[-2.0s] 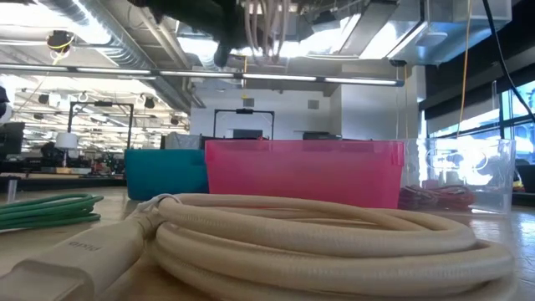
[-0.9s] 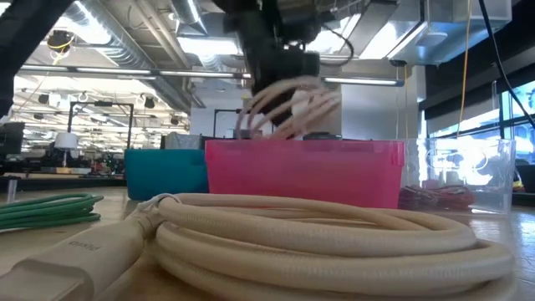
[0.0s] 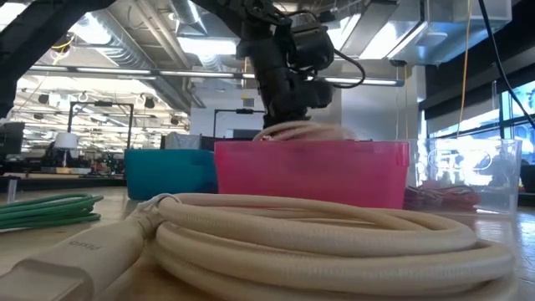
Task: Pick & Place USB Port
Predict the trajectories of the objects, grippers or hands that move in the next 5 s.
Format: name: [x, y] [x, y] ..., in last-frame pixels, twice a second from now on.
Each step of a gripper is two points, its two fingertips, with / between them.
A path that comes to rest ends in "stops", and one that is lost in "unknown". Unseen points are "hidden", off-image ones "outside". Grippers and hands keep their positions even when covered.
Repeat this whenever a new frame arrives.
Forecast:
green coiled cable: [38, 212] [38, 212] [38, 212] [38, 212] [38, 212] [38, 212] [39, 212] [45, 193] [78, 93] [138, 2] hidden
robot's left gripper: [298, 168]/[298, 167] [300, 118]/[305, 114] outside outside [122, 53]/[148, 28] [41, 127]/[81, 106] outside/[9, 207] outside [77, 94]/[77, 94] outside outside
robot's right gripper: outside outside outside/[380, 5] outside/[379, 4] [368, 1]/[379, 3] [369, 2]/[379, 2] [370, 3]/[378, 2] [370, 3]/[378, 1] [369, 2]/[378, 1] outside/[381, 3] outside

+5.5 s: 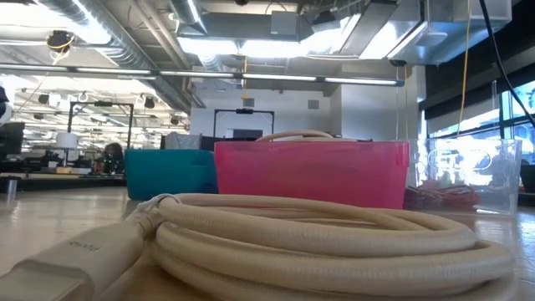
green coiled cable: hidden hidden hidden hidden hidden hidden [429, 68] [450, 115] [458, 161] [464, 192] [464, 194]
robot's left gripper: outside outside outside outside outside [282, 8]/outside [270, 30]/[271, 10] [265, 13]/outside [265, 10]/outside [267, 6]/outside [267, 6]/outside
robot's right gripper: outside outside outside outside outside [381, 2]/[382, 3] [437, 65]/[439, 65] [447, 115]/[448, 115] [446, 159]/[448, 159] [465, 196]/[467, 197] [447, 181]/[467, 183]

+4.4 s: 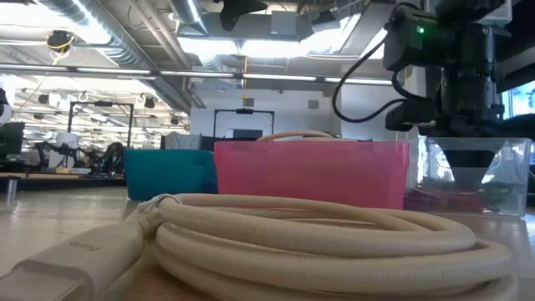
cream braided coiled cable: [293, 253] [293, 253] [293, 253] [293, 253] [293, 253] [295, 255] [305, 261] [279, 250] [318, 69] [304, 55] [300, 98]
robot's left gripper: [267, 6]/outside [267, 6]/outside [265, 3]/outside outside outside outside outside outside outside outside outside
robot's right gripper: [464, 191]/[466, 191] [447, 186]/[462, 188] [407, 133]/[430, 137] [365, 9]/[387, 36] [417, 64]/[460, 110] [404, 212]/[445, 232] [404, 230]/[415, 234] [396, 220]/[397, 220] [380, 21]/[380, 21] [327, 7]/[327, 7] [328, 75]/[328, 75]

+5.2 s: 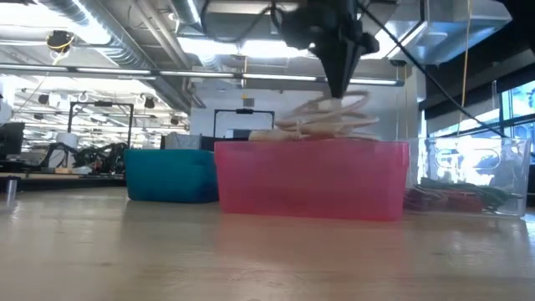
cream braided coiled cable: [316, 119] [304, 135] stops
robot's left gripper: outside outside outside outside outside outside [126, 18]/outside [132, 89]/[136, 73] [146, 117]/[152, 112] [155, 120]/[159, 115] [155, 120]/[159, 116]
robot's right gripper: [337, 96]/[337, 96] [321, 135]/[321, 135] [320, 156]/[320, 157] [313, 105]/[320, 108] [341, 34]/[350, 39] outside [424, 27]/[424, 28] [434, 51]/[434, 51] [434, 48]/[434, 48] [424, 44]/[424, 45] [411, 55]/[411, 56]

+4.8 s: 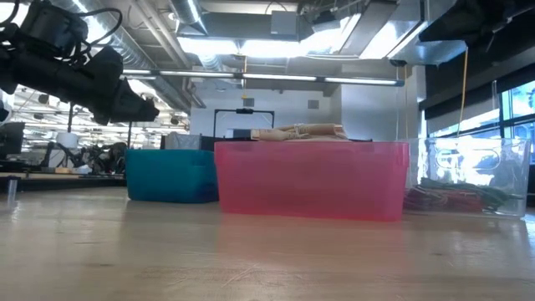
robot's left gripper: [155, 120]/[159, 116] [155, 120]/[159, 116] [155, 120]/[159, 115] [155, 120]/[159, 115] [155, 120]/[159, 115] [155, 116]/[158, 111] [146, 74]/[134, 62] [146, 71]/[132, 60] [145, 74]/[132, 65] stops
robot's right gripper: [421, 37]/[421, 37] [392, 76]/[392, 76] [408, 95]/[408, 95] [413, 77]/[413, 77] stops

